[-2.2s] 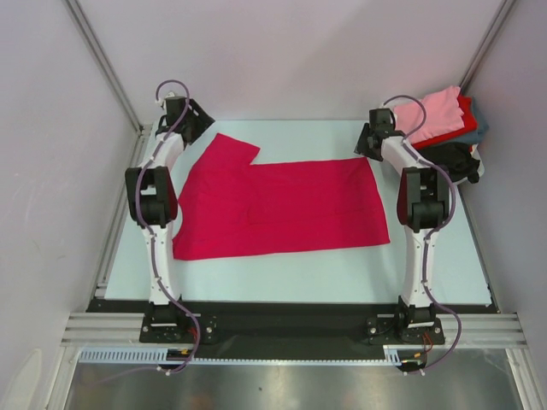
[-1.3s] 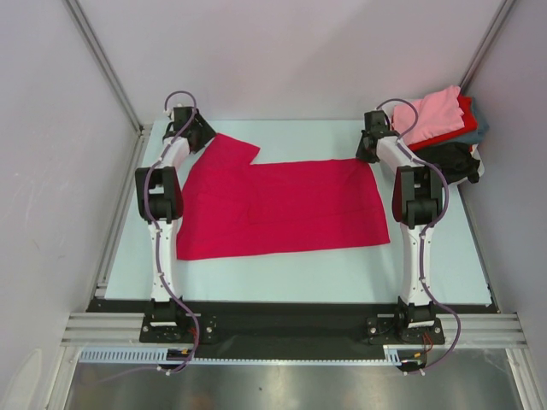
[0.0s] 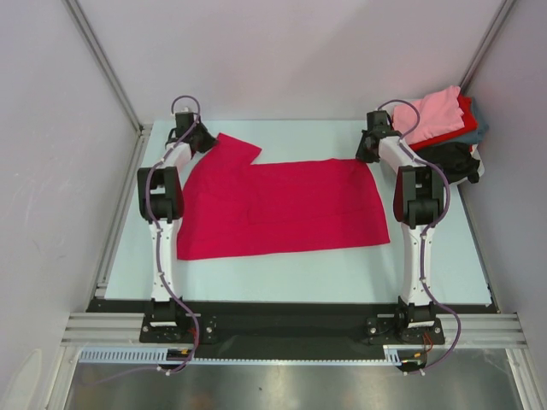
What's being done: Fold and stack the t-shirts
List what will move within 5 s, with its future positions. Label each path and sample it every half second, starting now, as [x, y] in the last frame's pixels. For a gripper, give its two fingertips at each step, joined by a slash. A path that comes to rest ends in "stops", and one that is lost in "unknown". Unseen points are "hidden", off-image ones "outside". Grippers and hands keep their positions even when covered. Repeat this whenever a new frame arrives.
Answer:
crimson t-shirt: [276, 203] [276, 204] [276, 204] [277, 207] [279, 210] [279, 215] [280, 219] stops
robot's left gripper: [218, 143]/[218, 143] [218, 149]/[218, 149] [213, 143]/[213, 143] [209, 155]/[209, 155] [198, 159]/[198, 159] [192, 171]/[192, 171] [186, 184]/[186, 184] [186, 194]/[186, 194] [187, 214]/[187, 214] [193, 226]/[196, 223] [185, 228]/[195, 219]
robot's right gripper: [361, 160]/[361, 160] [362, 158]/[362, 158] [363, 161]/[363, 161] [370, 165]/[370, 165] [373, 172]/[373, 172] [375, 179]/[375, 179] [378, 186]/[378, 186] [379, 189]/[379, 189] [379, 197]/[380, 198] [362, 187]/[380, 197] [303, 189]/[316, 192]

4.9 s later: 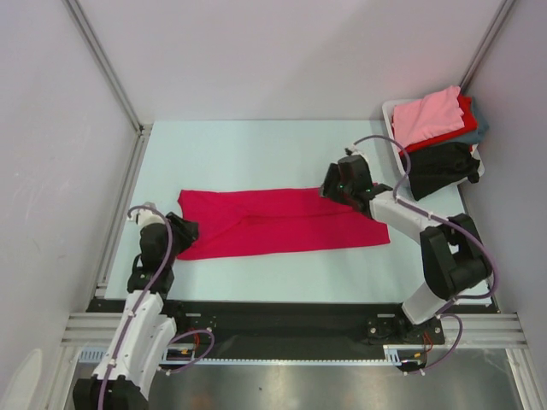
robot's left gripper: [185, 232]/[195, 224] [189, 213]/[197, 204] [200, 208]/[206, 200] [199, 212]/[206, 204] [198, 213]/[204, 204] stops
robot's right gripper: [320, 191]/[334, 195] [247, 192]/[258, 192] [236, 207]/[245, 207] [235, 212]/[238, 212] [248, 228]/[250, 227] [247, 224]/[257, 222] [217, 212]/[224, 211] [217, 226]/[222, 225] [230, 259]/[234, 257] [228, 238]/[234, 235] [214, 237]/[223, 237]

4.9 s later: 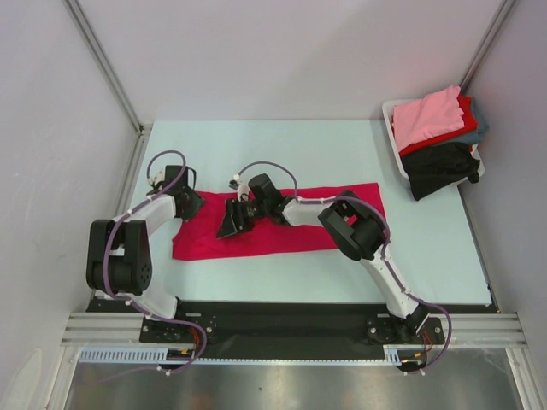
crimson t-shirt: [280, 221] [280, 222] [280, 222] [280, 222] [280, 222] [280, 222] [280, 222] [275, 218] [269, 213] stops
robot's left gripper: [195, 214]/[202, 206] [196, 216]/[203, 209] [194, 215]/[201, 207] [195, 215]/[203, 208] [183, 219]/[190, 210] [173, 197]/[179, 187] [177, 195]/[182, 187] [183, 188]/[183, 188] [188, 172]/[188, 172] [220, 138]/[220, 138] [284, 136]/[284, 136]
robot's right gripper: [217, 237]/[225, 236] [206, 253]/[214, 252] [215, 248]/[222, 246] [281, 218]/[289, 218] [352, 211]/[363, 215] [374, 219]/[386, 226] [376, 227]/[391, 237] [376, 238]/[388, 247] [373, 243]/[373, 243] [308, 270]/[308, 270] [245, 271]/[262, 270]

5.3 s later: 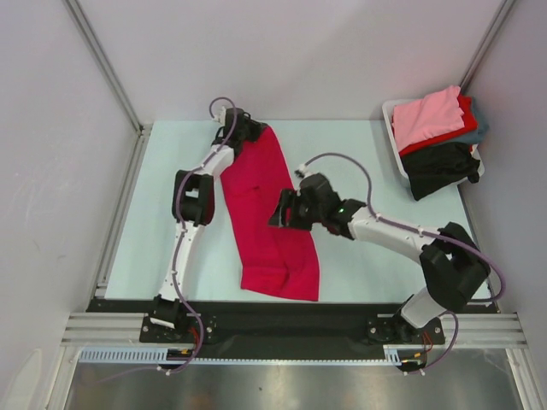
crimson t-shirt: [268, 214] [268, 214] [274, 213] [282, 211] [290, 210] [290, 210] [291, 209] stops
robot's left gripper: [266, 125]/[266, 125] [250, 117]/[256, 103] [230, 118]/[241, 104] [225, 177]/[237, 166] [233, 203]/[248, 194] [237, 232]/[251, 225] [240, 238]/[254, 231] [243, 239]/[256, 233] [240, 247]/[254, 241] [242, 260]/[254, 256] [247, 271]/[254, 269]
robot's right gripper: [268, 224]/[284, 226] [287, 177]/[300, 181] [277, 158]/[286, 162] [283, 160]/[283, 160] [329, 160]/[329, 160] [328, 154]/[335, 161] [332, 146]/[333, 146] [327, 142]/[337, 150] [327, 214]/[338, 220] [317, 267]/[328, 270] [323, 285]/[326, 286]

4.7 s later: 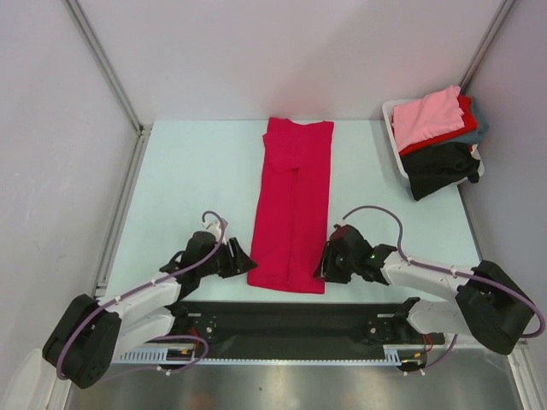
crimson t-shirt: [292, 206] [292, 206] [293, 206] [294, 195] [294, 179] [294, 174] [294, 173] [294, 173] [295, 174] [295, 178] [292, 186]
robot's left gripper: [246, 267]/[256, 265] [249, 274]/[253, 273] [251, 280]/[251, 280] [263, 253]/[263, 253] [264, 192]/[264, 192] [267, 173]/[267, 173] [256, 181]/[268, 172] [248, 208]/[260, 201] [255, 218]/[261, 216] [257, 224]/[257, 224] [252, 238]/[256, 237]
robot's right gripper: [314, 276]/[323, 279] [321, 286]/[323, 287] [324, 287]/[324, 287] [328, 251]/[328, 251] [327, 197]/[327, 197] [329, 181]/[329, 181] [326, 183]/[342, 193] [321, 216]/[331, 220] [325, 221]/[325, 221] [327, 231]/[327, 231] [325, 237]/[335, 241]

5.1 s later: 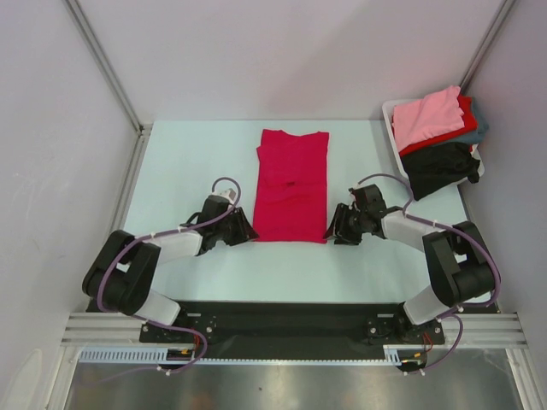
crimson t-shirt: [291, 187] [291, 187] [291, 187] [290, 192] [288, 200] [286, 203] [288, 183] [288, 177] [288, 176] [287, 175] [286, 164]
robot's left gripper: [251, 238]/[257, 236] [249, 238]/[258, 234] [256, 236]/[256, 235] [256, 229]/[256, 229] [251, 251]/[251, 251] [251, 256]/[251, 256] [252, 201]/[252, 201] [253, 181]/[253, 181] [249, 189]/[249, 189] [250, 161]/[250, 161] [254, 133]/[254, 133]
robot's right gripper: [325, 238]/[334, 241] [321, 241]/[327, 243] [324, 242]/[324, 242] [323, 227]/[323, 227] [328, 245]/[328, 245] [327, 245]/[327, 245] [330, 192]/[330, 192] [333, 175]/[333, 175] [334, 179]/[334, 179] [328, 154]/[328, 154] [325, 135]/[325, 136]

